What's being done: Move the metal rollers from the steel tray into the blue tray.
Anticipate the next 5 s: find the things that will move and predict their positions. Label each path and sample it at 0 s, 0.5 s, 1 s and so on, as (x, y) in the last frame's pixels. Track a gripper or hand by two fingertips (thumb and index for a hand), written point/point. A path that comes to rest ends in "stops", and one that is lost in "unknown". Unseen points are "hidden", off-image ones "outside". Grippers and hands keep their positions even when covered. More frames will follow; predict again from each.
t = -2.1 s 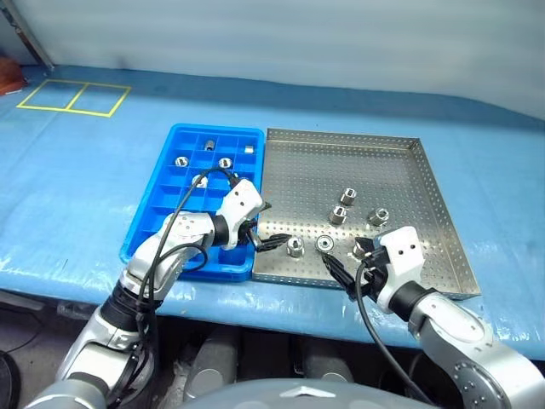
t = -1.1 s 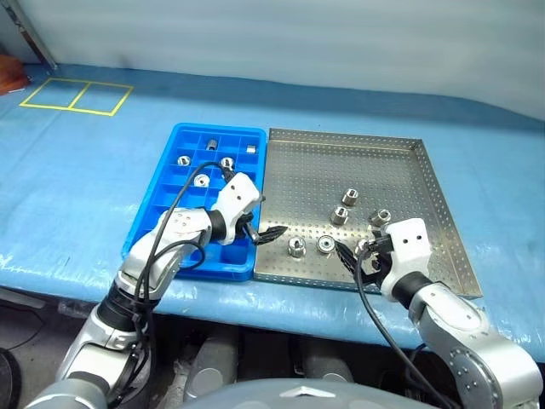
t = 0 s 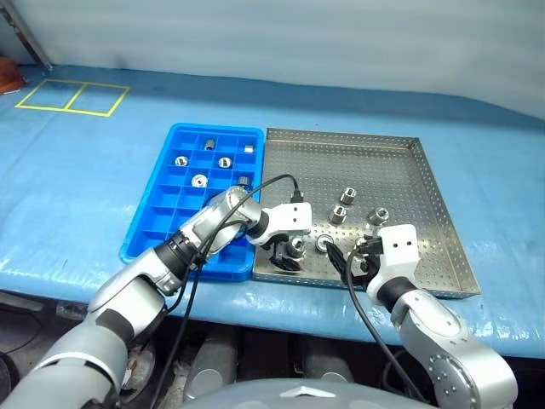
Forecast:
metal roller: (295, 246) (291, 245) (290, 208) (221, 167) hidden hidden (169, 198) (166, 199) (165, 199) (170, 196) hidden
metal roller: (324, 244) (320, 242) (324, 243) (330, 247) hidden hidden (326, 242) (323, 242) (310, 225) (260, 167) (214, 194)
metal roller: (338, 215) (333, 212) (337, 214) hidden hidden hidden (340, 214) (336, 212) (335, 212) (343, 215) (354, 218)
metal roller: (361, 247) (357, 245) hidden (372, 250) (378, 253) (376, 252) (364, 247) (361, 245) (359, 244) hidden (380, 253)
metal roller: (347, 196) (343, 194) (347, 196) (357, 199) (364, 201) (362, 200) (349, 196) (346, 195) (345, 194) (353, 197) (366, 202)
blue compartment tray: (198, 199) (192, 200) (197, 199) (207, 197) (215, 196) (213, 196) (200, 199) (196, 199) (195, 200) (204, 198) (217, 195)
left gripper: (303, 234)/(301, 268) (298, 239)/(301, 260) (301, 201)/(306, 221) (218, 159)/(235, 164) (180, 174)/(204, 176) (198, 173)/(232, 181) (313, 193)/(334, 222) (319, 214)/(331, 236) (312, 216)/(320, 229) (255, 159)/(271, 164) (206, 186)/(225, 191)
right gripper: (325, 241)/(364, 234) (322, 245)/(359, 236) (307, 237)/(343, 228) (289, 233)/(325, 219) (287, 236)/(322, 222) (296, 240)/(331, 228) (337, 250)/(376, 242) (334, 249)/(374, 242) (325, 244)/(365, 236) (296, 228)/(334, 214) (276, 226)/(308, 206)

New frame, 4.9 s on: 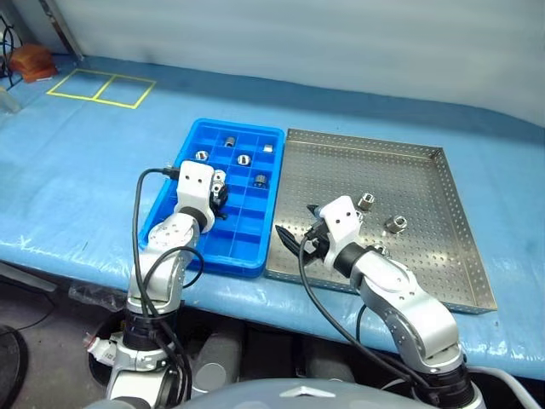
metal roller: (216, 189) (208, 210) hidden hidden (189, 221) (191, 220) (191, 220) (189, 221) stops
metal roller: (354, 218) (354, 218) hidden hidden (322, 185) (317, 190) (313, 193) (312, 189) (311, 186) (309, 185) (304, 183)
metal roller: (380, 253) (379, 253) (379, 253) (370, 249) (363, 246) (364, 251) (363, 254) (362, 254) (360, 254) (358, 254) (356, 251)
metal roller: (366, 202) (366, 202) (366, 202) (356, 199) (347, 197) (350, 197) (351, 197) (349, 196) (347, 195) stops
blue compartment tray: (217, 195) (217, 195) (217, 195) (207, 197) (198, 198) (201, 197) (201, 197) (199, 198) (198, 199) stops
left gripper: (208, 181)/(227, 187) (201, 194)/(223, 199) (212, 171)/(249, 181) (272, 190)/(297, 210) (318, 204)/(336, 231) (318, 179)/(341, 201) (320, 162)/(344, 181) (307, 170)/(324, 185) (296, 176)/(309, 189) (310, 172)/(328, 187) (297, 169)/(317, 174)
right gripper: (276, 225)/(307, 205) (278, 229)/(310, 210) (289, 231)/(323, 215) (312, 234)/(350, 224) (330, 237)/(372, 230) (327, 233)/(368, 226) (324, 230)/(364, 223) (325, 232)/(365, 225) (324, 231)/(364, 224) (318, 229)/(358, 222) (318, 233)/(357, 227)
human hand: outside outside outside outside (324, 196)/(315, 177) (423, 245)/(418, 232) (528, 339)/(522, 326) (528, 374)/(527, 363) (526, 400)/(530, 392) (522, 395)/(525, 387) (519, 374)/(523, 368)

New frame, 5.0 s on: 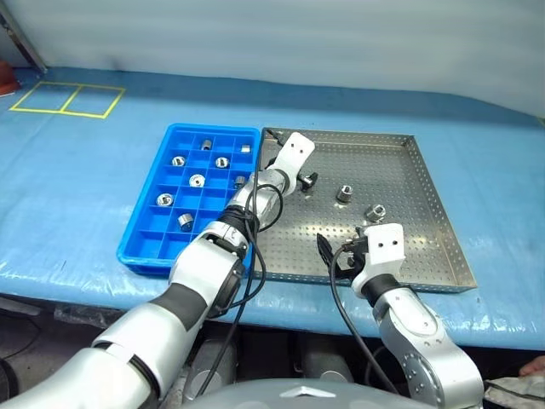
metal roller: (164, 200) (154, 204) (139, 212) (131, 217) (129, 218) hidden hidden (197, 189) (200, 187) (179, 194) (154, 204)
metal roller: (186, 222) (177, 226) (164, 232) (157, 236) (160, 235) (186, 223) (205, 216) (215, 213) (217, 211) hidden (176, 226)
metal roller: (304, 183) (300, 183) hidden hidden hidden (225, 160) (193, 187) (177, 219) hidden hidden (142, 253)
metal roller: (356, 251) (352, 239) (339, 234) (333, 232) (331, 231) hidden (380, 253) (389, 260) (393, 263) hidden (354, 240)
metal roller: (344, 193) (335, 190) (320, 186) (312, 185) (316, 186) (344, 194) (366, 202) (377, 206) (382, 209) (361, 200) (336, 191)
blue compartment tray: (195, 199) (185, 202) (170, 208) (162, 211) (166, 210) (194, 200) (217, 196) (228, 195) (232, 194) (209, 197) (185, 202)
left gripper: (297, 169)/(317, 174) (295, 171)/(314, 177) (287, 171)/(307, 177) (279, 176)/(298, 181) (266, 172)/(286, 178) (232, 155)/(254, 165) (185, 179)/(208, 185) (170, 209)/(197, 216) (175, 205)/(213, 216) (241, 166)/(278, 184) (308, 213)/(329, 245)
right gripper: (318, 233)/(357, 227) (332, 242)/(375, 240) (343, 248)/(388, 251) (344, 247)/(390, 250) (334, 238)/(379, 237) (294, 220)/(331, 207) (258, 220)/(287, 196) (252, 228)/(281, 204) (259, 234)/(289, 211) (320, 223)/(361, 216) (347, 230)/(379, 230)
human hand: (519, 374)/(523, 368) (512, 356)/(516, 349) (501, 336)/(508, 329) (495, 327)/(502, 318) (498, 333)/(505, 325) (519, 372)/(524, 364) (532, 401)/(536, 395) outside outside (531, 386)/(535, 378) (517, 319)/(513, 302)

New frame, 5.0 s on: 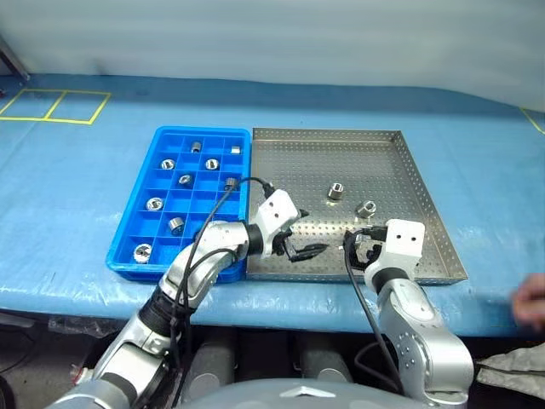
metal roller: (154, 204) (157, 203) (159, 202) (163, 201) (170, 198) (172, 197) (176, 195) (212, 185) (248, 179) (246, 178) (229, 180)
metal roller: (176, 226) (179, 225) (181, 224) (184, 223) (191, 220) (192, 219) (196, 217) (227, 209) (258, 204) (257, 204) (243, 206)
metal roller: (142, 253) (145, 251) (147, 250) (150, 248) (157, 245) (158, 244) (162, 241) hidden (226, 216) hidden hidden
metal roller: (354, 240) (334, 227) (307, 210) (309, 211) (315, 213) (314, 214) (302, 173) (250, 177) (262, 187) (284, 189) (270, 191)
metal roller: (336, 191) hidden hidden (346, 193) hidden (353, 197) (359, 199) (395, 215) (436, 239) (434, 237) (416, 225)
blue compartment tray: (185, 202) (188, 201) (190, 200) (193, 200) (201, 198) (203, 197) (207, 196) (244, 193) (282, 193) (279, 192) (263, 191)
left gripper: (308, 213)/(329, 245) (308, 225)/(329, 256) (307, 229)/(330, 261) (294, 208)/(319, 236) (282, 205)/(307, 231) (281, 208)/(310, 233) (264, 184)/(298, 207) (221, 182)/(260, 196) (226, 187)/(264, 202) (241, 191)/(278, 208) (260, 197)/(295, 217)
right gripper: (347, 230)/(379, 230) (342, 231)/(373, 231) (340, 232)/(370, 230) (324, 212)/(353, 208) (304, 203)/(333, 201) (307, 210)/(324, 207) (294, 169)/(312, 165) (241, 175)/(259, 170) (253, 185)/(271, 180) (274, 186)/(292, 181) (306, 179)/(338, 180)
human hand: (517, 319)/(513, 302) (407, 238)/(400, 224) (309, 219)/(297, 203) (468, 310)/(463, 298) outside outside outside outside outside outside outside

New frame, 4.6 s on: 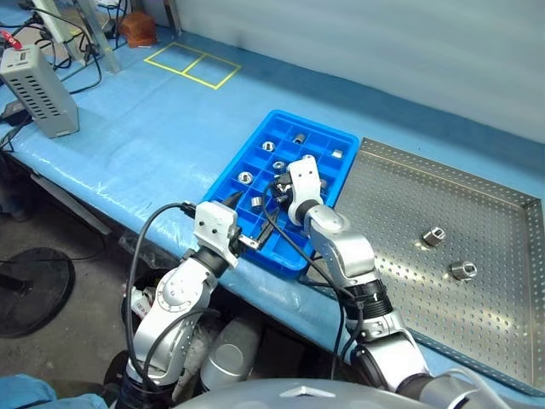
metal roller: (245, 178) (225, 181) (204, 185) (179, 193) (166, 197) (167, 197) (168, 196) (177, 193) (185, 190) (194, 188) (201, 187)
metal roller: (257, 204) (240, 206) (221, 209) (198, 216) (185, 220) (188, 219) (189, 219) (196, 216) (203, 214) (234, 204) (341, 187)
metal roller: hidden hidden (187, 227) (164, 239) (151, 244) (154, 244) (155, 243) (162, 239) (169, 235) (178, 231) (185, 228)
metal roller: (284, 189) (266, 192) (248, 195) (225, 200) (213, 202) (215, 201) (217, 202) (225, 200) (232, 198) (242, 198) (247, 198)
metal roller: (433, 236) (412, 223) (394, 212) hidden hidden (338, 193) (297, 181) (269, 194) (256, 214) (257, 217) (265, 222)
blue compartment tray: (278, 192) (259, 191) (237, 192) (210, 196) (196, 197) (198, 197) (199, 197) (208, 195) (217, 194) (227, 193) (234, 194)
left gripper: (242, 192)/(278, 209) (264, 198)/(299, 219) (284, 204)/(317, 229) (293, 208)/(325, 234) (298, 210)/(329, 237) (292, 209)/(324, 236) (267, 205)/(299, 225) (256, 216)/(290, 236) (249, 230)/(283, 250) (237, 227)/(270, 245) (240, 224)/(271, 246)
right gripper: (273, 186)/(292, 181) (314, 177)/(349, 180) (347, 170)/(395, 179) (352, 170)/(397, 181) (348, 177)/(384, 186) (331, 186)/(349, 189) (289, 176)/(307, 173) (261, 191)/(278, 186) (246, 213)/(264, 206) (244, 216)/(266, 208) (244, 215)/(277, 206)
human hand: outside outside outside outside outside outside outside outside (236, 181)/(231, 171) (234, 206)/(229, 194) (342, 183)/(339, 175)

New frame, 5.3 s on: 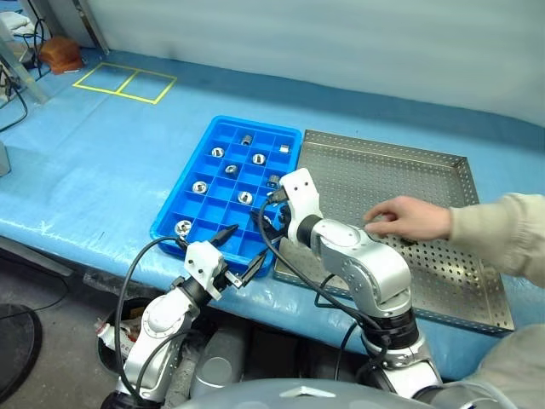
metal roller: (199, 187) (202, 186) (196, 183) (184, 185) (183, 185) (190, 183) (207, 179) (247, 173) (261, 171) (252, 172) (224, 175)
metal roller: (371, 232) hidden hidden (339, 230) (332, 225) (305, 197) (282, 182) (268, 206) (277, 216) (277, 225) hidden
metal roller: (183, 228) (186, 227) (182, 224) (172, 227) (172, 227) (177, 224) (193, 219) (228, 208) (240, 205) (238, 205) hidden
metal roller: (245, 199) (248, 197) (242, 191) (227, 189) (229, 190) (235, 190) (245, 189) hidden hidden (293, 187) (267, 187)
metal roller: (264, 222) (265, 219) (259, 214) (248, 212) (248, 213) (253, 212) (269, 213) (305, 214) hidden hidden (283, 210)
blue compartment tray: (232, 194) (234, 193) (227, 185) (214, 185) (214, 185) (221, 184) (239, 183) (280, 182) (295, 183) (285, 183) (255, 181)
left gripper: (238, 225)/(268, 248) (242, 223)/(271, 246) (255, 223)/(284, 249) (261, 228)/(289, 254) (255, 225)/(283, 250) (233, 211)/(265, 231) (213, 206)/(249, 220) (207, 214)/(245, 226) (212, 213)/(250, 228) (225, 203)/(261, 220) (247, 171)/(282, 193)
right gripper: (251, 211)/(284, 204) (302, 196)/(341, 191) (347, 197)/(390, 200) (327, 221)/(360, 219) (321, 221)/(341, 218) (295, 194)/(315, 190) (273, 181)/(292, 174) (258, 210)/(276, 198) (265, 219)/(286, 205) (266, 216)/(298, 201) (298, 201)/(336, 192)
human hand: (365, 228)/(364, 219) (514, 385)/(517, 374) outside outside outside outside outside outside outside outside outside

